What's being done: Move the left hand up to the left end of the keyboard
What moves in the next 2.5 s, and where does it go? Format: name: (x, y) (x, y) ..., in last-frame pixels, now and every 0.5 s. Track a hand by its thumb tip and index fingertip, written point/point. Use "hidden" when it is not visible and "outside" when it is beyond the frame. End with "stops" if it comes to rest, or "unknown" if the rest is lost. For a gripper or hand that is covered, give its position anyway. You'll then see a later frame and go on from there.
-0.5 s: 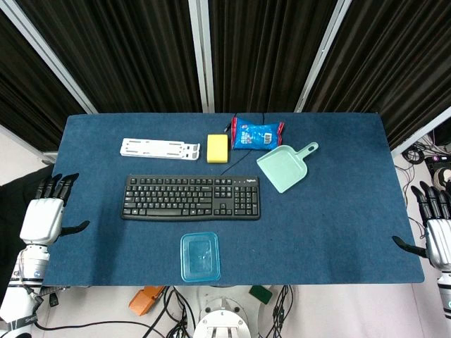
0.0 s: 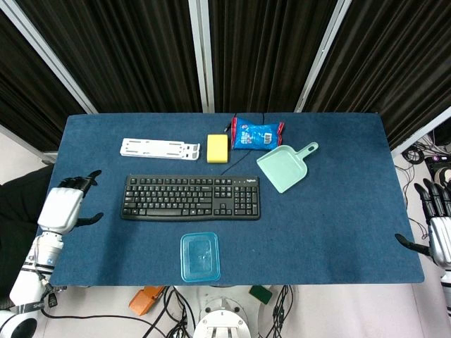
left robot hand: (102, 214)/(101, 171) (117, 197)/(129, 187) (119, 196)/(130, 188) (115, 191)/(124, 181) (103, 196)/(106, 171) (94, 214)/(87, 174)

